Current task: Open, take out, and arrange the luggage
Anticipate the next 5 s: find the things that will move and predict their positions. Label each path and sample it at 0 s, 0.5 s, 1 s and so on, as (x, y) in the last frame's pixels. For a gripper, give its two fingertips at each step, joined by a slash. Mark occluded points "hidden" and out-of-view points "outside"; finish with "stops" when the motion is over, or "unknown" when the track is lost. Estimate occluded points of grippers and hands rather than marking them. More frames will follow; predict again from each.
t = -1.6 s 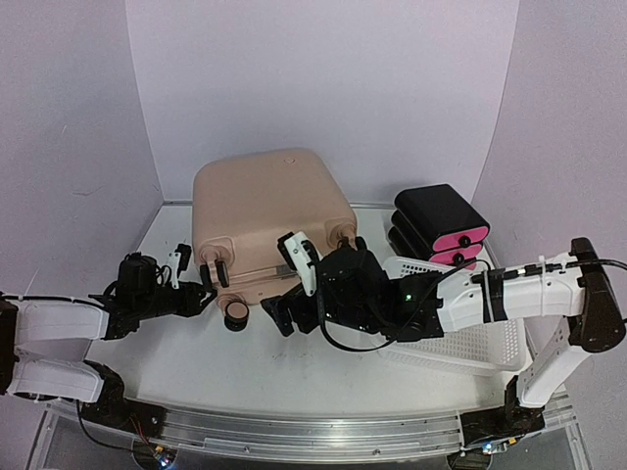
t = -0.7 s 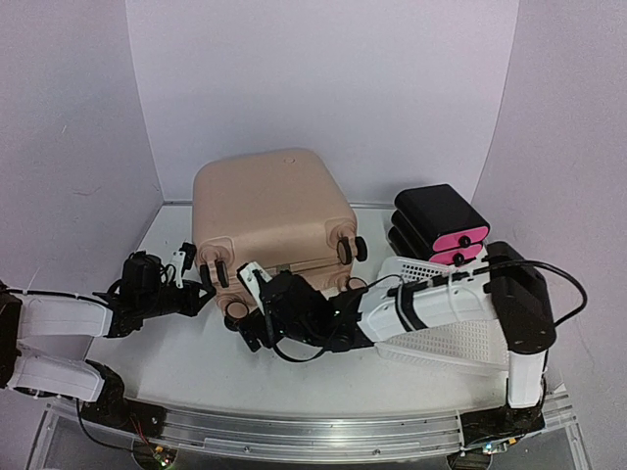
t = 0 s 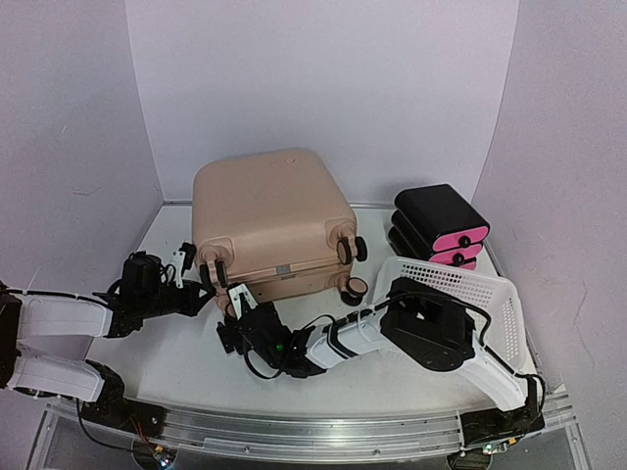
pink hard-shell suitcase: (271, 225) (271, 225) (270, 225) (269, 225) (269, 225) (268, 226) (253, 227) (239, 229) stops
robot's left gripper: (211, 289)/(212, 289) (199, 283)/(200, 283) (191, 272)/(191, 272) (175, 267)/(185, 263) (159, 249)/(175, 240) (170, 219)/(185, 214) (160, 218)/(179, 214) (159, 224)/(179, 220) (166, 237)/(188, 218) (185, 281)/(205, 264) (177, 317)/(207, 308)
robot's right gripper: (221, 324)/(254, 307) (225, 312)/(243, 304) (225, 313)/(243, 304) (227, 327)/(255, 308) (310, 251)/(349, 229) (338, 243)/(369, 248) (294, 267)/(314, 269) (220, 338)/(254, 319) (311, 241)/(344, 233) (325, 193)/(358, 195) (322, 184)/(350, 191)

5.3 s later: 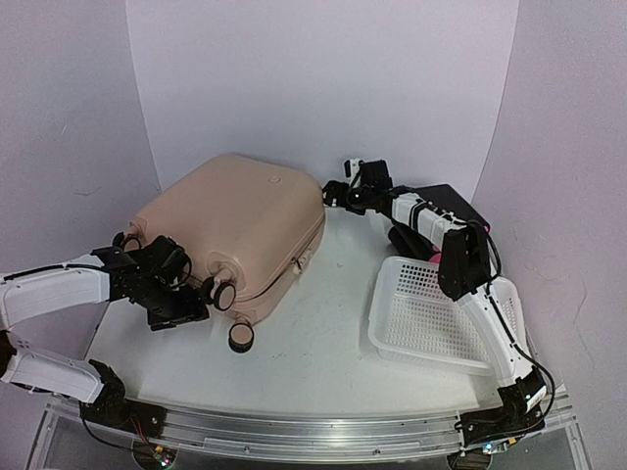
pink hard-shell suitcase: (237, 231) (225, 240) (239, 227) stops
robot's left gripper: (175, 322)/(207, 315) (139, 317)/(174, 318) (154, 297)/(188, 299) (151, 292)/(181, 286) (165, 295)/(192, 290) (170, 295)/(196, 290) (170, 294)/(198, 287) (180, 291)/(206, 283) (189, 291)/(215, 285) stops
robot's right gripper: (316, 198)/(339, 205) (315, 242)/(338, 244) (285, 296)/(315, 281) (284, 283)/(306, 269) (286, 271)/(296, 266) (291, 267)/(291, 267) (291, 268)/(292, 268) (287, 272)/(304, 266) (286, 257)/(294, 257) (284, 261)/(291, 260) (288, 269)/(295, 269)

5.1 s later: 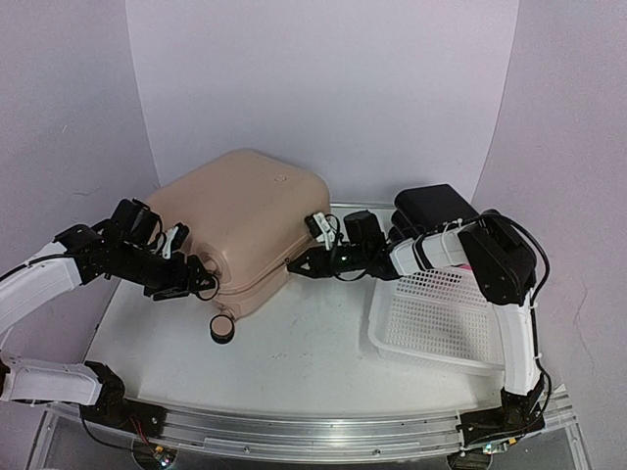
robot's right gripper: (288, 268)/(295, 268) (287, 267)/(293, 267) (284, 264)/(293, 262) (281, 259)/(289, 258) (281, 259)/(289, 258) (282, 261)/(289, 260) (282, 262)/(284, 262) (285, 265)/(287, 264) (312, 271)/(313, 269) (302, 265)/(315, 264) (289, 267)/(296, 268)

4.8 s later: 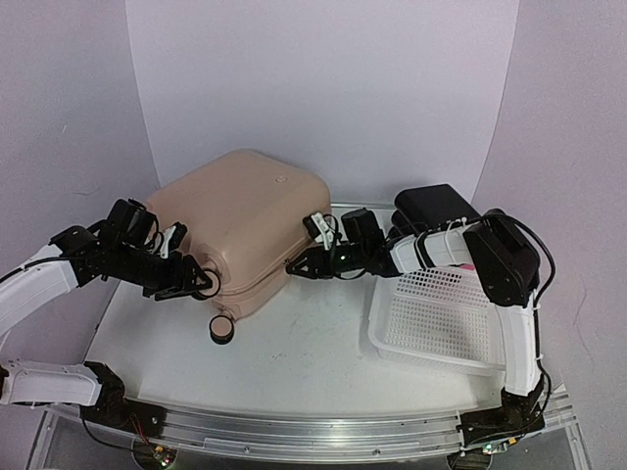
pink hard-shell suitcase: (239, 227) (239, 227) (238, 227) (238, 227) (241, 229) (241, 230) (241, 231) (243, 233) (243, 234) (243, 234) (247, 238)
robot's left gripper: (191, 290)/(211, 284) (192, 290)/(210, 284) (192, 290)/(210, 284) (192, 289)/(210, 284) (181, 282)/(211, 273) (202, 284)/(234, 290) (204, 284)/(222, 289) (204, 289)/(223, 294) (199, 291)/(218, 296) (168, 302)/(204, 302) (157, 258)/(189, 233)
robot's right gripper: (288, 269)/(296, 270) (288, 264)/(295, 264) (283, 268)/(287, 267) (288, 269)/(288, 269) (303, 269)/(303, 269) (302, 268)/(302, 268) (305, 271)/(305, 271) (324, 259)/(324, 259) (348, 227)/(348, 227) (342, 218)/(342, 218) (348, 229)/(348, 229)

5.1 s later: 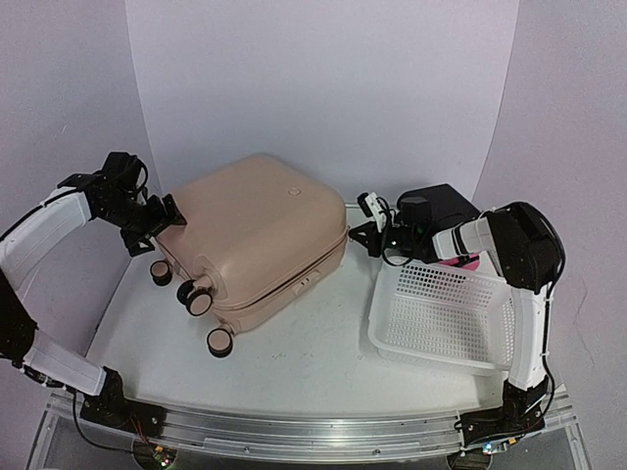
pink hard-shell suitcase: (249, 239) (234, 242) (240, 250) stops
robot's left gripper: (154, 247)/(185, 223) (158, 202)/(187, 190) (201, 181)/(225, 173) (132, 196)/(167, 179) (124, 243)/(140, 205) (134, 242)/(143, 213) (137, 242)/(145, 224) (136, 241)/(144, 223) (137, 240)/(145, 222) (139, 235)/(148, 218) (145, 226)/(154, 210)
robot's right gripper: (349, 233)/(349, 233) (327, 270)/(327, 270) (275, 326)/(275, 326) (274, 327)/(274, 327) (274, 327)/(274, 327) (274, 327)/(274, 327) (274, 327)/(274, 327) (287, 324)/(287, 324) (313, 302)/(313, 302) (341, 262)/(341, 262) (344, 229)/(344, 229)

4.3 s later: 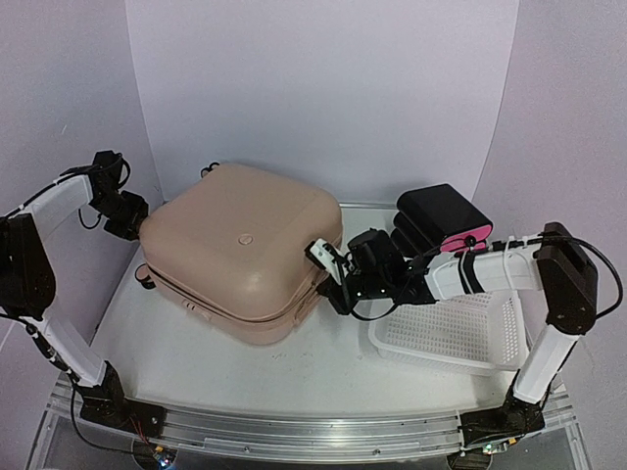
robot's left gripper: (137, 238)/(146, 221) (142, 229)/(151, 212) (152, 213)/(161, 198) (154, 196)/(162, 190) (140, 224)/(165, 205) (142, 274)/(157, 257) (141, 258)/(145, 254) (125, 229)/(134, 218) (134, 224)/(146, 210) (134, 247)/(149, 230) (125, 242)/(142, 221)
robot's right gripper: (322, 288)/(322, 288) (351, 239)/(351, 239) (336, 231)/(336, 231) (325, 240)/(327, 238) (356, 249)/(381, 238) (329, 286)/(361, 267) (317, 309)/(350, 283) (325, 312)/(357, 285) (304, 326)/(341, 305) (289, 296)/(327, 309) (286, 302)/(304, 314)

